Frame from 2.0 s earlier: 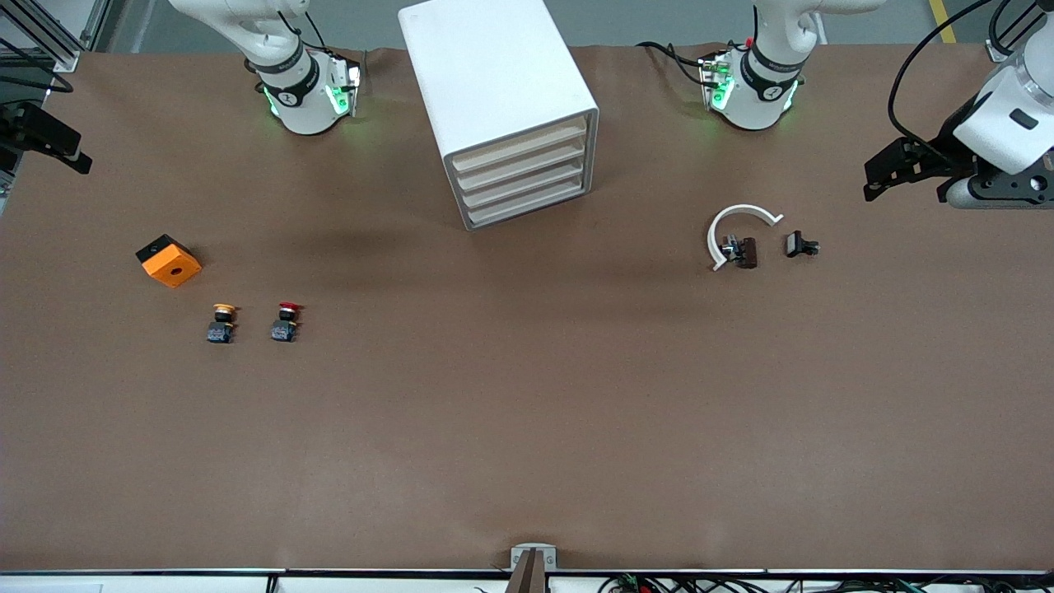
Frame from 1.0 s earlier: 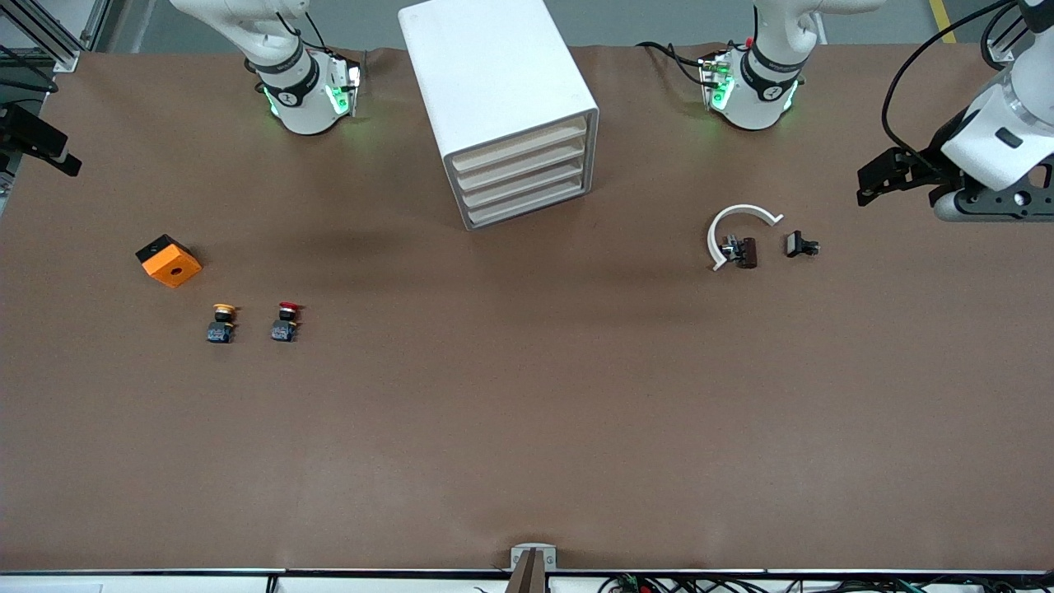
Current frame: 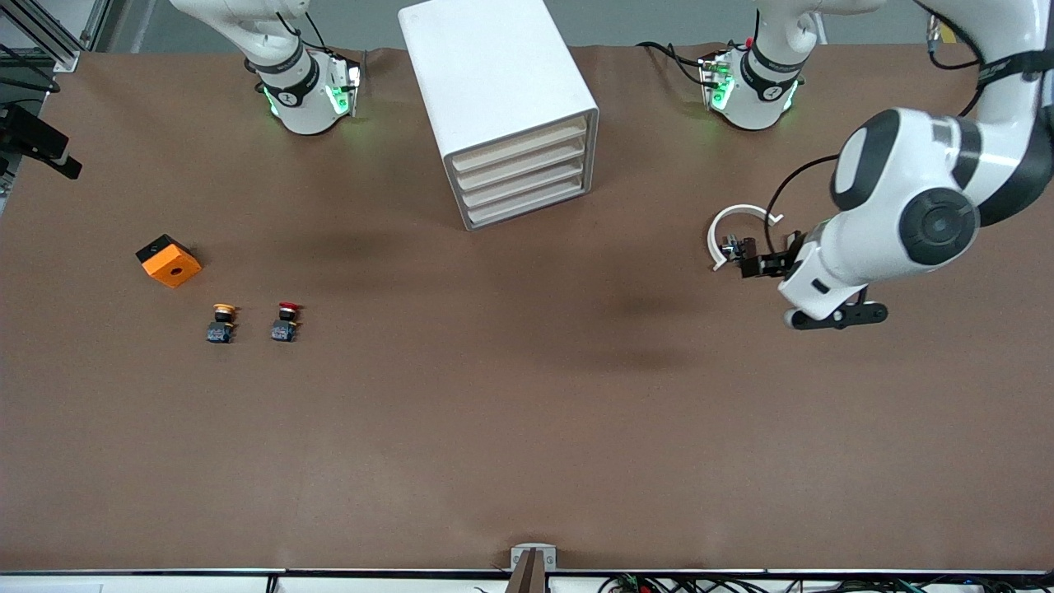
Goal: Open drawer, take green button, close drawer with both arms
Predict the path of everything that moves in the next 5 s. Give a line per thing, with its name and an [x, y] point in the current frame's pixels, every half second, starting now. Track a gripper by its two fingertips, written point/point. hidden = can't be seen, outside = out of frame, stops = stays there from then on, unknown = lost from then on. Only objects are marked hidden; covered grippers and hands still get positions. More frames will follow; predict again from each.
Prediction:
robot's left gripper: [750, 271]/[804, 266] [697, 295]/[744, 276] [656, 305]/[689, 271] [614, 295]/[633, 256] [606, 239]/[624, 203] [599, 223]/[613, 191] [600, 217]/[608, 188] [589, 207]/[592, 182] [580, 198]/[581, 179] [573, 189]/[573, 170] [573, 183]/[574, 168]

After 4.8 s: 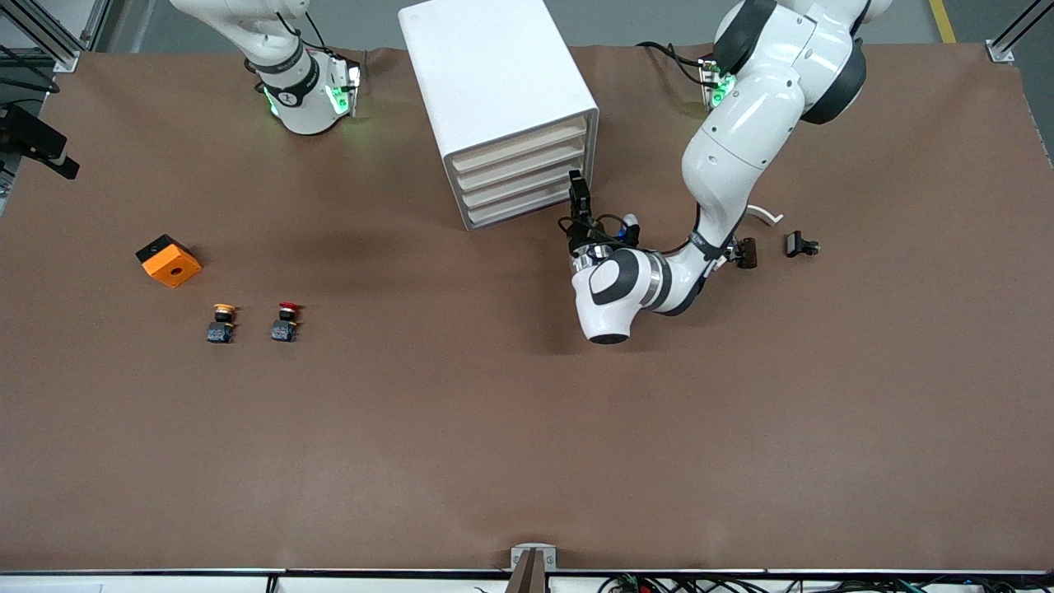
white drawer: [517, 158] [517, 158] [517, 158] [517, 158] [518, 161] [520, 167] [528, 185] [537, 203] [542, 215] stops
green push button: hidden hidden hidden hidden hidden [558, 170] [568, 189] [578, 208] [582, 219] stops
robot's left gripper: [573, 186]/[573, 170] [574, 174]/[574, 160] [573, 167]/[573, 156] [572, 164]/[572, 160] [572, 165]/[572, 161] [580, 177]/[580, 173] [590, 196]/[590, 192] [605, 224]/[605, 220] [607, 231]/[607, 227] [608, 244]/[610, 225] [609, 251]/[612, 225]
robot's right gripper: [2, 170]/[74, 173] outside/[71, 173] outside/[73, 172] outside/[73, 172] [4, 173]/[77, 176] [32, 203]/[101, 206] [36, 213]/[105, 214] [69, 242]/[132, 244] [59, 248]/[125, 251] [65, 251]/[129, 265] [209, 235]/[257, 269]

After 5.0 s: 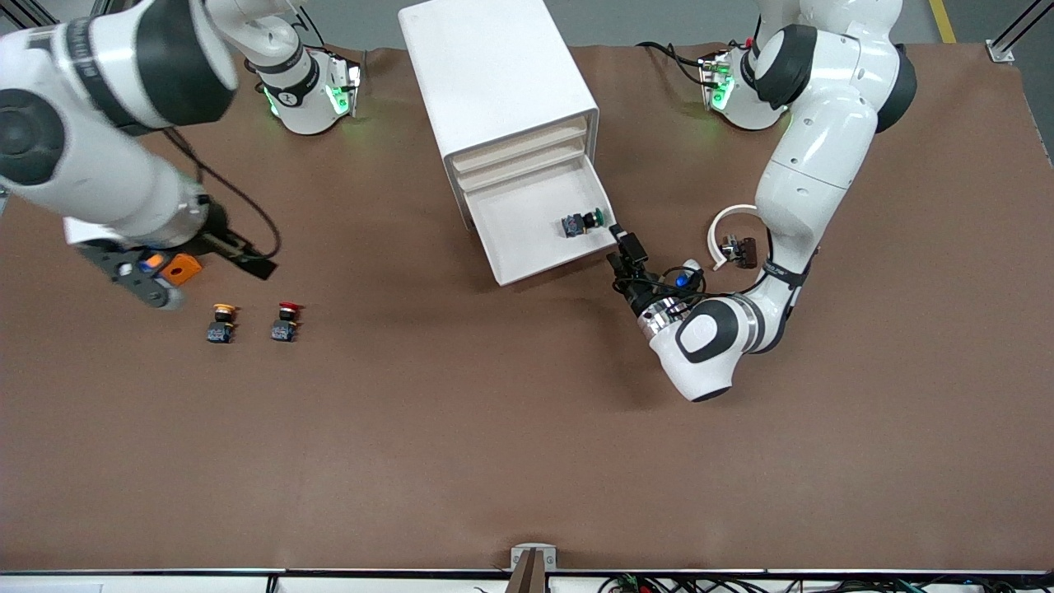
green push button: [581, 222] [581, 222] [581, 222] [581, 222] [581, 222] [581, 222] [581, 222] [582, 223] [584, 229] [586, 236] [578, 250]
robot's left gripper: [610, 251]/[612, 226] [635, 262]/[647, 231] [672, 270]/[703, 237] [697, 287]/[737, 262] [722, 305]/[761, 287] [769, 298]/[812, 284] [817, 278]/[867, 271] [825, 258]/[879, 252] [808, 254]/[862, 250] [808, 256]/[864, 252] [824, 249]/[883, 246]
robot's right gripper: [221, 232]/[269, 267] [355, 214]/[388, 258] [452, 203]/[475, 249] [504, 200]/[521, 244] [534, 205]/[549, 248] [552, 212]/[565, 253] [559, 211]/[572, 251] [562, 212]/[576, 251] [575, 224]/[581, 241] [577, 223]/[585, 240] [561, 259]/[573, 274]

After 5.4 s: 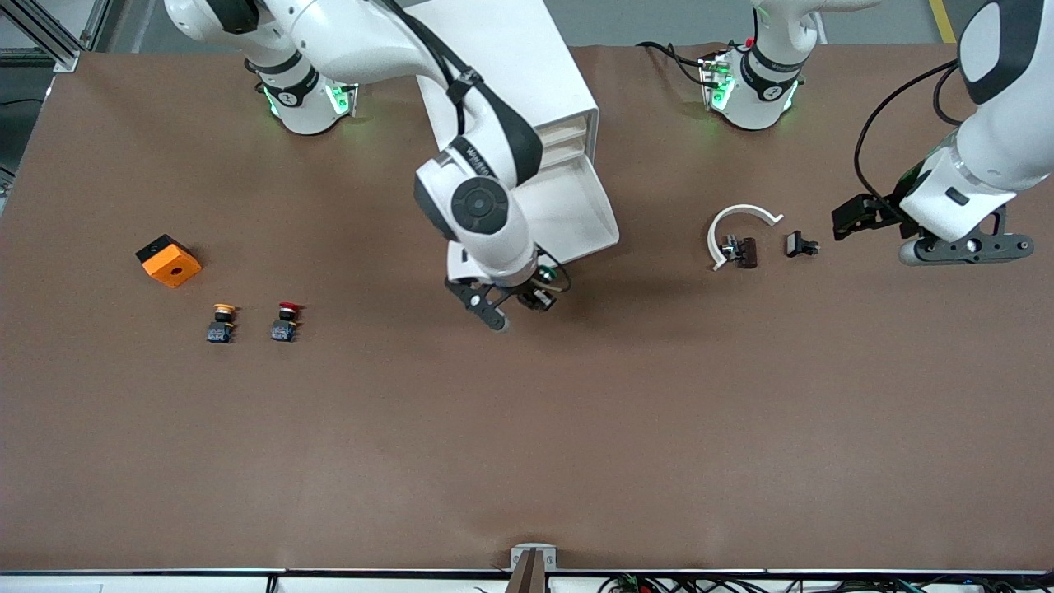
white drawer: [542, 217] [542, 217] [542, 217] [542, 217] [542, 217] [542, 217] [542, 217] [535, 209] [530, 196] [524, 179] [518, 163]
green push button: [542, 285] [423, 320] [378, 322] [342, 324] [345, 319] stops
robot's left gripper: [838, 235]/[899, 233] [835, 231]/[896, 230] [756, 257]/[810, 255] [646, 281]/[693, 274] [595, 290]/[637, 279] [570, 298]/[611, 284] [549, 282]/[588, 268] [536, 270]/[574, 253] [531, 261]/[568, 243] [515, 241]/[551, 221] [503, 223]/[538, 202]
robot's right gripper: [522, 291]/[537, 305] [413, 330]/[433, 338] [376, 340]/[395, 344] [329, 337]/[347, 339] [334, 330]/[352, 332] [334, 327]/[352, 330] [337, 326]/[354, 329] [337, 326]/[354, 329] [337, 328]/[354, 331] [337, 327]/[355, 331] [323, 328]/[363, 336]

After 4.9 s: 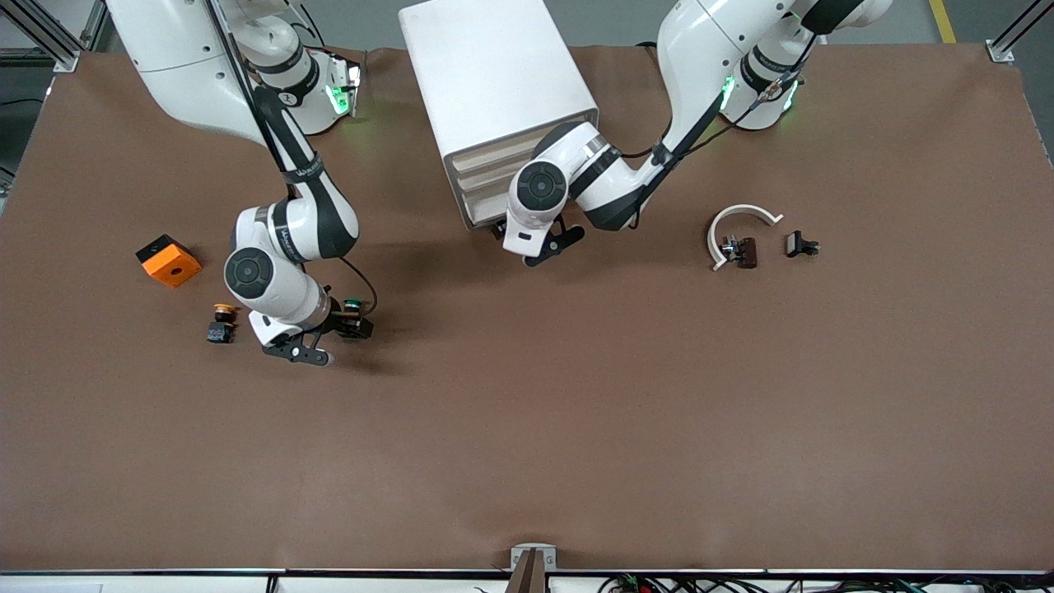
robot's left gripper: [506, 228]/[542, 207] [499, 218]/[533, 196] [499, 213]/[533, 190] [499, 212]/[533, 189] [509, 246]/[543, 221] [549, 291]/[584, 267] [607, 315]/[647, 291] [669, 321]/[712, 300] [727, 307]/[777, 292] [762, 282]/[816, 273] [821, 260]/[878, 258]
robot's right gripper: [326, 327]/[362, 334] [312, 327]/[354, 336] [249, 325]/[297, 332] [180, 295]/[232, 299] [128, 269]/[186, 272] [65, 261]/[129, 267] [52, 243]/[117, 250] [27, 216]/[95, 221] [15, 186]/[85, 192] [30, 190]/[97, 198] [47, 181]/[110, 188]

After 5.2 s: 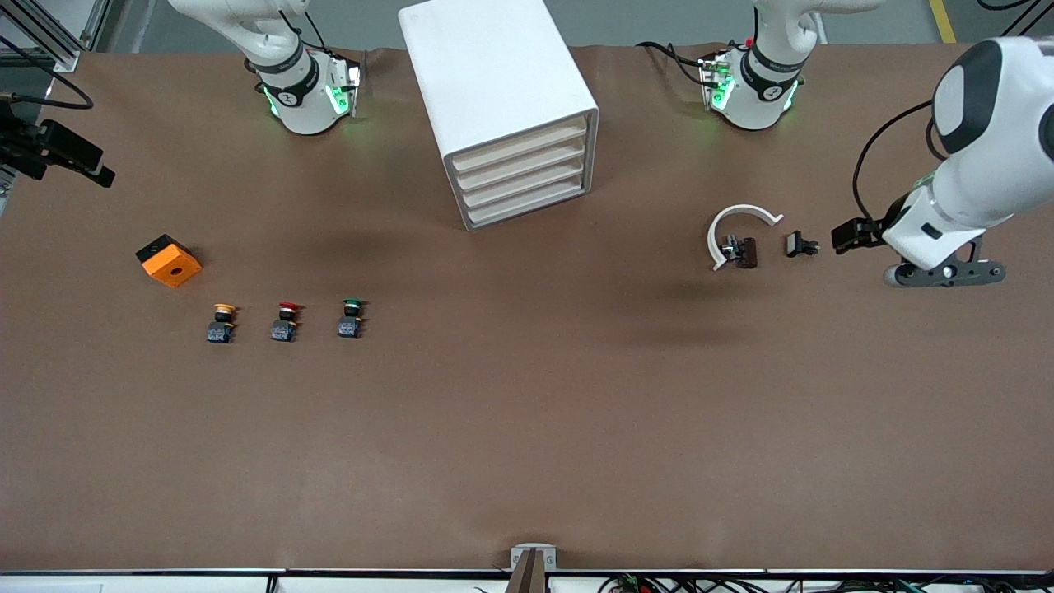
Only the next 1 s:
robot's left gripper: [839, 249]/[898, 247] [858, 215]/[919, 214] [884, 191]/[951, 190]

